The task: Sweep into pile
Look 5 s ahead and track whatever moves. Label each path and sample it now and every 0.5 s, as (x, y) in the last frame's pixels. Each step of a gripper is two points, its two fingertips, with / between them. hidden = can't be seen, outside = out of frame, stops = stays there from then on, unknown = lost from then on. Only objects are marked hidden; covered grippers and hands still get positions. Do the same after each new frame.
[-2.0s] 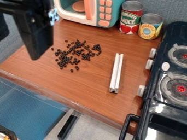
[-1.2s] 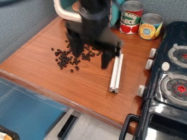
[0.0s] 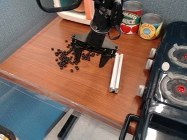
silver metal bar: (117, 73) (117, 73) (117, 73) (117, 73) (117, 73) (117, 73) (116, 73) (114, 73) (111, 72) (112, 39) (78, 41)
black robot gripper: (77, 61)/(101, 67) (77, 61)/(101, 67) (77, 61)/(101, 67) (97, 54)/(121, 51) (111, 54)/(134, 49) (112, 66)/(136, 68) (110, 71)/(131, 75) (108, 72)/(124, 74) (105, 73)/(117, 73) (105, 41)/(115, 36) (73, 44)/(82, 38)

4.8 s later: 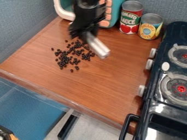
silver metal bar: (89, 39) (64, 46) (47, 57) (48, 69) (54, 72) (58, 68) (61, 64) (64, 60) (72, 55) (79, 49) (84, 46)
black beans: (76, 55) (76, 55) (76, 55) (76, 55) (76, 55) (77, 53) (77, 52) (78, 51) (81, 49) (84, 46) (88, 43)
black robot gripper: (84, 42)/(94, 36) (58, 49)/(66, 43) (42, 62)/(51, 55) (43, 73)/(52, 66) (49, 76)/(57, 70) (53, 72)/(61, 65) (57, 67)/(64, 60) (61, 63)/(67, 56) (68, 58)/(74, 51) (76, 53)/(81, 46) (81, 49)/(86, 42)

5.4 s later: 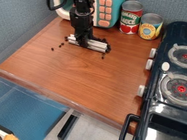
silver metal bar: (87, 43) (97, 36) (83, 38) (59, 42) (43, 52) (42, 55) (46, 53) (58, 48) (70, 45) (76, 43) (81, 37)
black robot gripper: (84, 47)/(90, 40) (93, 40)/(98, 33) (79, 42)/(85, 34) (54, 46)/(61, 39) (39, 55)/(47, 49) (38, 58)/(46, 52) (41, 56)/(50, 50) (53, 51)/(61, 46) (66, 48)/(74, 42) (72, 46)/(80, 40) (77, 40)/(84, 34)

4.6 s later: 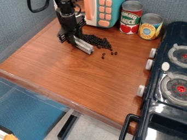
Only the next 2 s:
silver metal bar: (77, 42) (81, 35) (85, 28) (111, 36) (134, 47)
black robot gripper: (74, 46)/(81, 39) (78, 39)/(85, 33) (82, 33)/(89, 26) (106, 40)/(116, 36) (129, 51)/(141, 49)

